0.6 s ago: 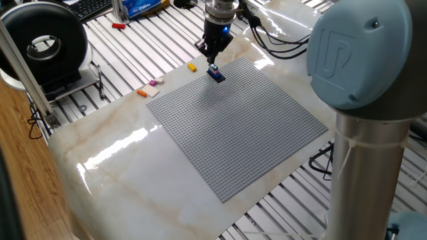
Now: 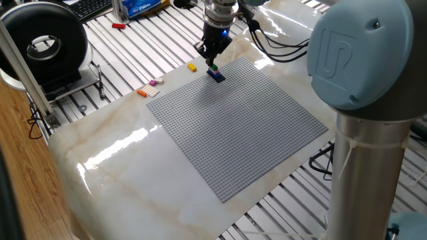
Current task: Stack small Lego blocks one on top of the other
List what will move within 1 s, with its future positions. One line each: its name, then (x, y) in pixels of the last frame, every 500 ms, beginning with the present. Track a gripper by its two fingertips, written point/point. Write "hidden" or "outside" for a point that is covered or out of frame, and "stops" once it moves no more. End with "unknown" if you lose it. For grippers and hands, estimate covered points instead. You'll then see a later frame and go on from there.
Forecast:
gripper: (206, 66)/(209, 65) (210, 63)/(212, 62) (212, 58)/(214, 57)

